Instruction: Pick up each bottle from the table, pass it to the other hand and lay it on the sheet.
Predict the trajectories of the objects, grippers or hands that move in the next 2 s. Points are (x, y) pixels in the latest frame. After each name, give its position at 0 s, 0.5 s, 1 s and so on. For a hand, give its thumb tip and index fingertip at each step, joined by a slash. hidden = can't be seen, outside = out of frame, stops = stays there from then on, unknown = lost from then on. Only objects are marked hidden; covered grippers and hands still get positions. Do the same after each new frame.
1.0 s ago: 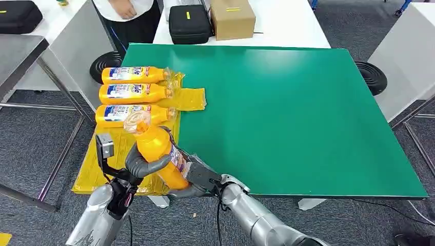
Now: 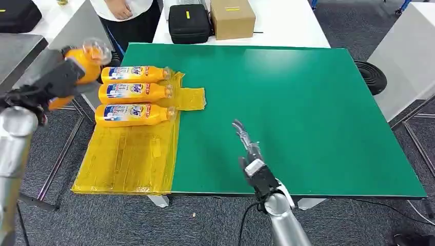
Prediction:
orange juice bottle: (74, 75) (56, 65) (52, 83) (81, 116) (111, 150)
left robot hand: (97, 84)/(67, 49) (80, 78)/(62, 40) (76, 99)/(76, 66) (103, 132)/(106, 101) (130, 164)/(135, 136)
right robot hand: (241, 160)/(234, 123) (269, 164)/(263, 121) (287, 173)/(287, 119) (279, 166)/(294, 119) (272, 159)/(301, 120)
human hand on the left: (130, 10)/(130, 16) (130, 16)/(130, 22) (127, 24)/(128, 30) (128, 32)/(129, 37) (129, 40)/(129, 45)

